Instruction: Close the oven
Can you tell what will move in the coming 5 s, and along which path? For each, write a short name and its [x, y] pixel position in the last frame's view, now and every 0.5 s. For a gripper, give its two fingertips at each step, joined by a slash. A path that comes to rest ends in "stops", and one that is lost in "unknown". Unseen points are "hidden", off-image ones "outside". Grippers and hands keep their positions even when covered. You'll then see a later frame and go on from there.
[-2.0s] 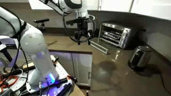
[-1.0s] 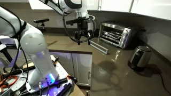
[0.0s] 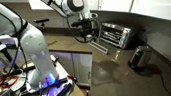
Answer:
gripper: [95, 42]/[86, 42] [100, 41]/[93, 40] [100, 40]/[93, 39] [99, 40]/[93, 39] [95, 41]/[89, 38] [94, 43]/[89, 39] [94, 46]/[89, 42] [95, 49]/[91, 45] [98, 50]/[93, 46] [99, 49]/[94, 46] [100, 48]/[95, 46]

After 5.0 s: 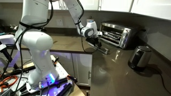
gripper: [100, 48]/[95, 46] [99, 48]/[95, 46] [97, 45]/[92, 43] [94, 43]/[90, 41] [93, 44]/[89, 41] [96, 47]/[92, 44] [99, 47]/[94, 44] [99, 47]/[95, 44] [98, 47]/[93, 44] [99, 48]/[95, 45] [100, 48]/[95, 46]

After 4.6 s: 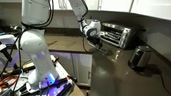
toaster oven glass door: [103, 46] [103, 45] [103, 44] [103, 44] [103, 43] [103, 42] [104, 42] [105, 40] [105, 39] [105, 40] [104, 41]
gripper: [100, 48]/[95, 45] [100, 48]/[95, 46] [100, 47]/[95, 45] [101, 45]/[96, 43] [101, 44]/[96, 42] [102, 43]/[97, 41] [103, 42]/[97, 40] [107, 39]/[101, 37] [111, 38]/[104, 36] [112, 36]/[106, 35] [114, 33]/[107, 33]

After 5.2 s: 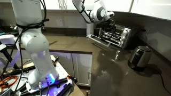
toaster oven glass door: [104, 42] [103, 43] [103, 45] stops
gripper: [114, 33]/[107, 33] [103, 34]/[97, 32] [95, 38]/[90, 35] [94, 41]/[89, 37] [94, 44]/[89, 40] [96, 47]/[91, 43] [97, 47]/[93, 43] [97, 48]/[93, 44] [99, 50]/[95, 47] [101, 50]/[96, 47] [102, 49]/[97, 47]

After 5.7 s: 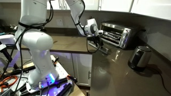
toaster oven glass door: [103, 45] [103, 44] [104, 43] [104, 42] [104, 41] [105, 40] [105, 40] [106, 39] [106, 39] [108, 37] [108, 37]
gripper: [102, 48]/[97, 47] [103, 46]/[98, 45] [105, 44]/[100, 42] [107, 43]/[102, 42] [107, 42]/[103, 40] [108, 39]/[103, 38] [107, 38]/[102, 37] [107, 37]/[102, 36] [109, 36]/[104, 35] [112, 32]/[106, 32] [111, 29]/[106, 29]

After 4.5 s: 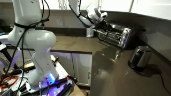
gripper: [112, 31]/[106, 32] [111, 29]/[106, 29] [108, 29]/[104, 29] [106, 29]/[102, 29] [102, 30]/[98, 30] [100, 31]/[97, 31] [101, 34]/[98, 32] [103, 35]/[99, 32] [101, 37]/[97, 34] [103, 39]/[98, 36] [108, 39]/[103, 36]

